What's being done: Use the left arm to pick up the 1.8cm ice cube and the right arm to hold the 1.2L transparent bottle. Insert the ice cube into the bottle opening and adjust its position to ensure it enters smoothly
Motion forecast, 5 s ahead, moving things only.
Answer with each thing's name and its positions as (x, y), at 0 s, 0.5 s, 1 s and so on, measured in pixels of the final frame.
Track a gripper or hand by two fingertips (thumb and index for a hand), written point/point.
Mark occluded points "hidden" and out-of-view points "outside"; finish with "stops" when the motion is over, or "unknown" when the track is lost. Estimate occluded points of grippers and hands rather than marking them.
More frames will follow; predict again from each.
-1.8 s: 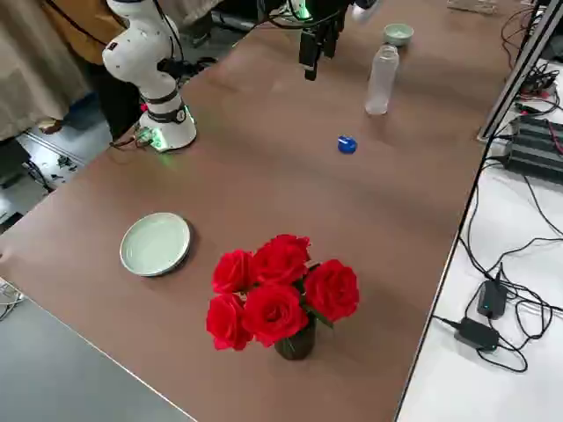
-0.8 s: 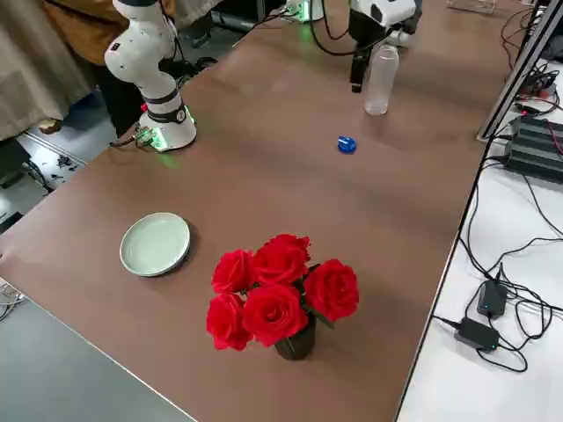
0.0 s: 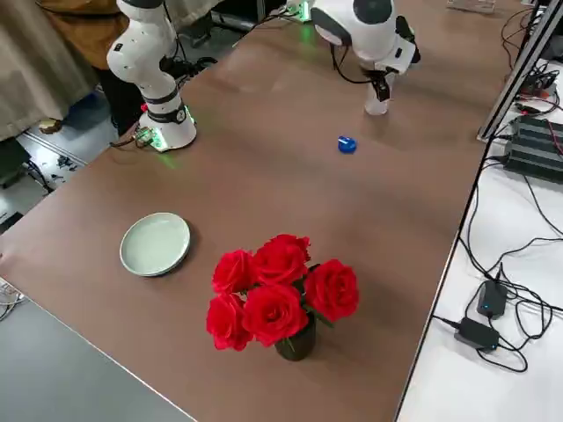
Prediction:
small ice cube: hidden (398, 34) (398, 34) (398, 34) (398, 34) (398, 34) (400, 31) (403, 28) (408, 20) (415, 11) hidden
left gripper: (384, 100)/(387, 76) (387, 96)/(370, 78) (390, 95)/(368, 82) (391, 95)/(367, 84) (391, 95)/(368, 85) stops
right gripper: outside (408, 7)/(411, 1) (401, 23)/(405, 16) (395, 36)/(401, 28) (396, 36)/(401, 30) (397, 37)/(400, 31) (399, 34)/(402, 29) (402, 30)/(405, 26) (407, 23)/(410, 19) (414, 12)/(417, 9) outside

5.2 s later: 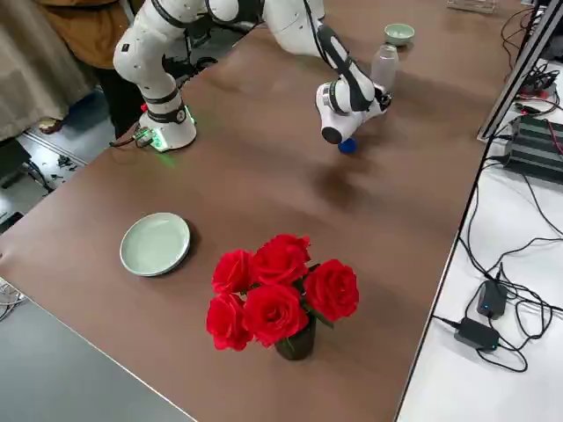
left gripper: (389, 92)/(371, 86) (389, 92)/(372, 86) (390, 92)/(372, 86) (390, 92)/(372, 86) (390, 92)/(372, 86) (390, 92)/(372, 86) (390, 92)/(372, 86) (390, 92)/(372, 86) (391, 98)/(371, 91) (392, 109)/(368, 99) (392, 116)/(369, 103)

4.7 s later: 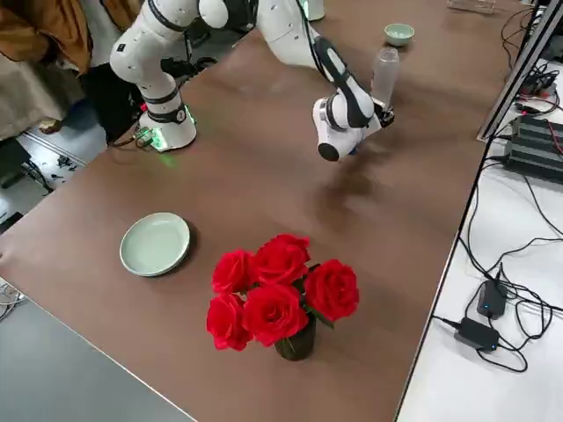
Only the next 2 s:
left gripper: (392, 113)/(367, 102) (391, 118)/(371, 103) (390, 124)/(376, 105) (376, 125)/(372, 105) (358, 123)/(366, 104)
human hand: outside outside (102, 58)/(99, 67) (108, 52)/(105, 62) (116, 43)/(114, 55)

